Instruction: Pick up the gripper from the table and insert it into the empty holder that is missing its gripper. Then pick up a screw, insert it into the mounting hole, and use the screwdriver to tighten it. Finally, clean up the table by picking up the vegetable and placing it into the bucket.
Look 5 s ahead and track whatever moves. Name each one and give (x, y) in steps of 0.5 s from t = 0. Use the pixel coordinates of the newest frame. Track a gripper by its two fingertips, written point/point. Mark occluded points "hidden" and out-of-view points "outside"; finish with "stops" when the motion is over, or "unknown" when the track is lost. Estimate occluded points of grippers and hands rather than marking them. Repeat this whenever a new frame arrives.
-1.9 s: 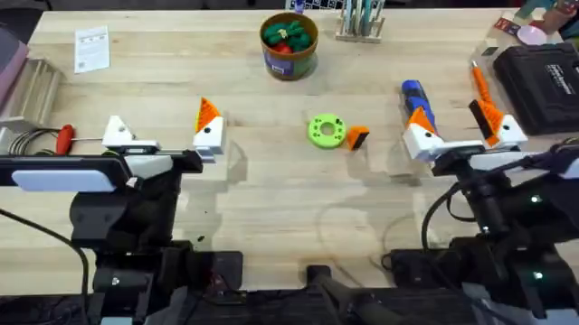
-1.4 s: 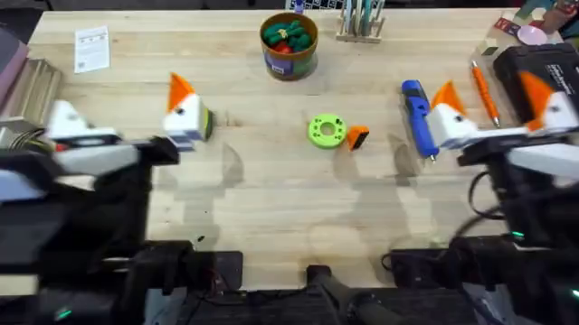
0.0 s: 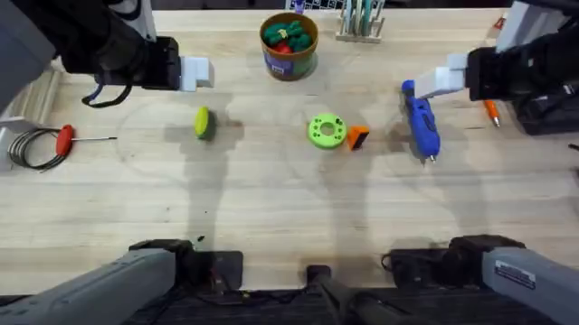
robot's left gripper: (146, 80)/(198, 81) (171, 108)/(214, 105) (187, 120)/(221, 118) (206, 120)/(206, 120) (201, 103)/(201, 103) (178, 59)/(178, 59) (148, 58)/(200, 55) (147, 58)/(200, 55) (148, 64)/(201, 62) (138, 45)/(196, 43) (144, 86)/(200, 84)

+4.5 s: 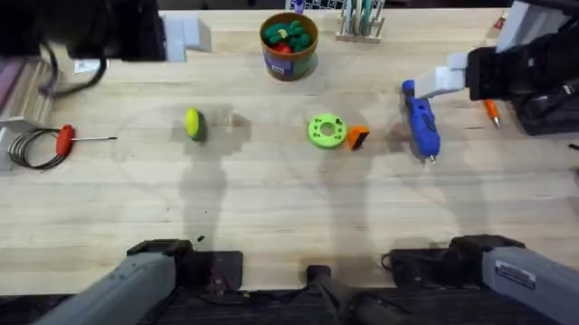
robot's left gripper: (138, 45)/(196, 43) (144, 86)/(200, 84) (142, 78)/(201, 81) (208, 90)/(257, 117) (255, 128)/(287, 166) (260, 133)/(290, 172) (263, 135)/(291, 175) (267, 138)/(295, 180) stops

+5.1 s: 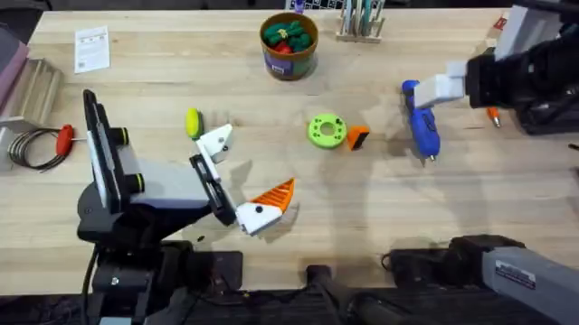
orange gripper finger with black pad: (357, 137) (357, 137) (357, 137) (357, 137) (357, 137) (357, 137) (356, 137) (367, 109) (362, 92) (342, 88) (312, 101)
robot's right gripper: (422, 101)/(470, 100) (391, 110)/(441, 103) (348, 128)/(392, 121) (342, 132)/(385, 126) (340, 131)/(381, 125) (347, 136)/(373, 132) (359, 133)/(359, 133) (374, 112)/(374, 112) (375, 70)/(375, 70) (358, 86)/(358, 86) (328, 105)/(328, 105)

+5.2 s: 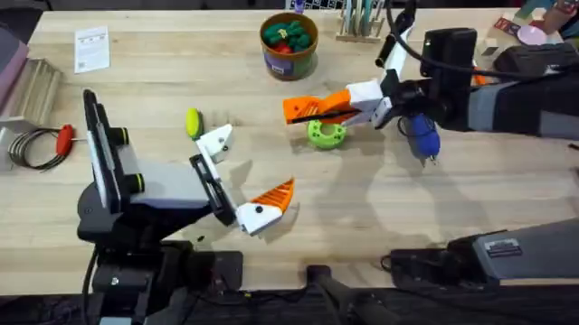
orange gripper finger with black pad: (305, 109) (292, 121) (276, 122) (263, 136) (250, 151) (248, 148) (246, 146) (245, 145) (243, 145) (239, 144) (235, 142)
robot's right gripper: (321, 110)/(321, 110) (308, 120)/(308, 120) (293, 120)/(293, 120) (272, 138)/(272, 138) (267, 146)/(267, 146) (266, 142)/(266, 142) (265, 140)/(265, 140) (262, 139)/(262, 139) (261, 139)/(261, 139) (255, 138)/(255, 138) (249, 135)/(249, 135)

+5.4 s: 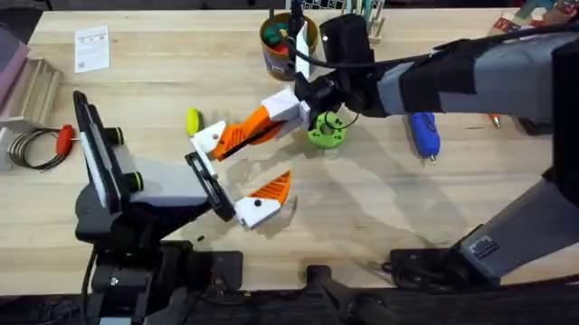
robot's right gripper: (246, 133)/(246, 133) (239, 129)/(239, 129) (237, 129)/(237, 129) (234, 126)/(237, 130) (229, 115)/(246, 134) (312, 99)/(344, 109) (336, 101)/(378, 108) (325, 108)/(360, 124) (319, 110)/(348, 125) (324, 110)/(347, 122) (327, 113)/(347, 123)

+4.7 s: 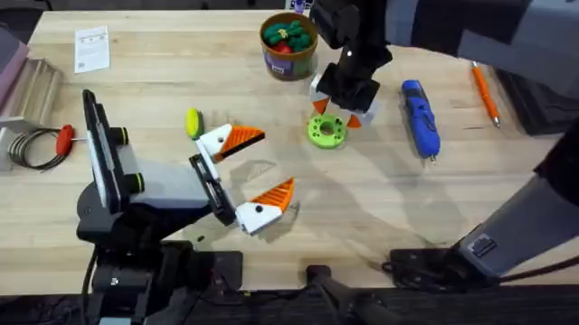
small black screw: (337, 121) (337, 121) (336, 120) (336, 120) (336, 120) (336, 120) (336, 120) (336, 120) (333, 119) (342, 103) (342, 34)
robot's right gripper: (326, 110)/(348, 121) (327, 115)/(346, 124) (327, 115)/(345, 123) (327, 110)/(344, 119) (328, 114)/(341, 120) (329, 115)/(339, 119) (330, 115)/(339, 119) (332, 114)/(339, 118) (336, 116)/(336, 116) (345, 98)/(345, 98) (341, 26)/(341, 26)

